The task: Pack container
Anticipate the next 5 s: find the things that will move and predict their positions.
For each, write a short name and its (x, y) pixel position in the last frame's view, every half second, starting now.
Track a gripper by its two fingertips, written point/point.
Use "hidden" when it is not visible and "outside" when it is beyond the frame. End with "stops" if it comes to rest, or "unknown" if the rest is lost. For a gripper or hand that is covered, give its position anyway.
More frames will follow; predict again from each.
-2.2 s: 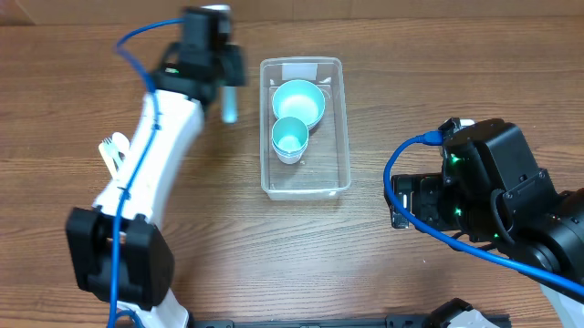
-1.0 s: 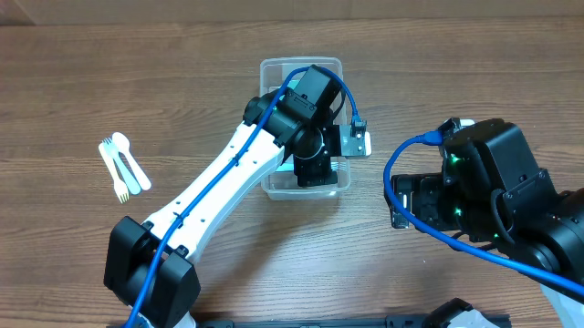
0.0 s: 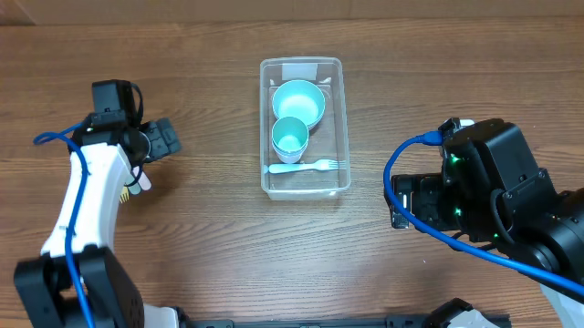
white plastic spoon: (131, 160) (131, 160) (131, 160) (137, 158) (143, 158) (190, 159) (298, 160) hidden (305, 184) stops
robot's left gripper: (128, 158)/(170, 139) (128, 158)/(165, 137) (123, 157)/(159, 135) (134, 156)/(159, 141) (148, 148)/(149, 147) (152, 125)/(153, 125) (311, 148)/(312, 150) (313, 138)/(311, 183) (204, 101)/(255, 126) (154, 138)/(205, 129) (153, 135)/(196, 119)

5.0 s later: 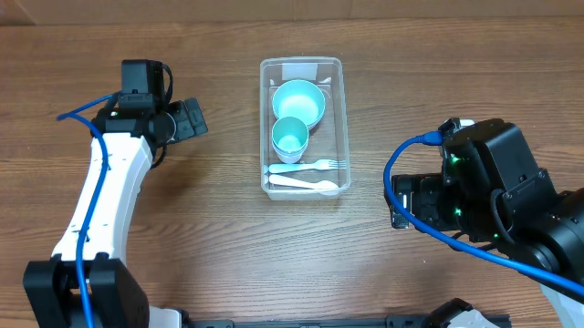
teal plastic fork: hidden (122, 165) (122, 165) (122, 165) (122, 165) (128, 164) (135, 162) (152, 154) (216, 127) (288, 143) (304, 156)
robot's left gripper: (153, 135)/(196, 119) (121, 159)/(157, 134) (118, 165)/(152, 139) (121, 163)/(155, 138) (118, 157)/(152, 133) (128, 153)/(143, 143) (136, 148)/(137, 148) (138, 148)/(138, 148) (182, 104)/(182, 104) (301, 140)/(301, 140) (306, 131)/(311, 163)

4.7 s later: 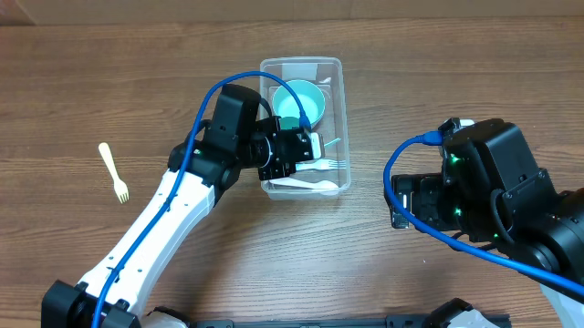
teal plastic fork: (304, 152) (304, 160) (304, 168) stops
pale yellow plastic fork: (114, 173) hidden hidden hidden hidden (114, 173) (117, 172) (120, 170) (184, 162) (310, 147) (309, 161)
robot's left gripper: (308, 146)/(308, 146) (306, 118)/(317, 166) (144, 136)/(200, 134) (117, 167)/(167, 147) (117, 170)/(156, 144) (113, 187)/(145, 163) (112, 186)/(137, 167) (123, 174)/(124, 174) (128, 141)/(129, 141) (300, 150)/(301, 150) (296, 158)/(296, 158)

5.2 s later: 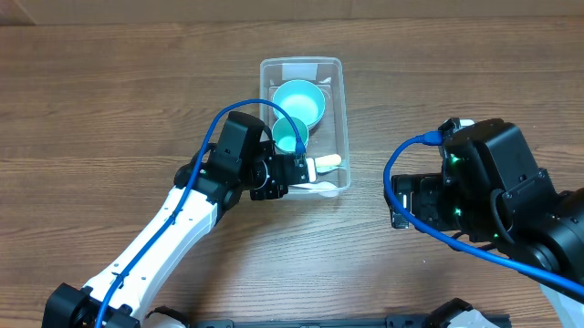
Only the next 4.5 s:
pale yellow plastic fork: (306, 167) (306, 187) stops
robot's left gripper: (292, 166)/(293, 168) (252, 134)/(285, 176) (214, 166)/(258, 200) (171, 180)/(224, 196) (181, 198)/(228, 207) stops
robot's right gripper: (387, 182)/(450, 176) (387, 182)/(450, 176) (387, 182)/(450, 176) (387, 182)/(450, 176) (387, 182)/(450, 176) (387, 182)/(450, 176) (388, 182)/(451, 176) (384, 164)/(441, 145) (400, 206)/(451, 196) (392, 206)/(441, 196)

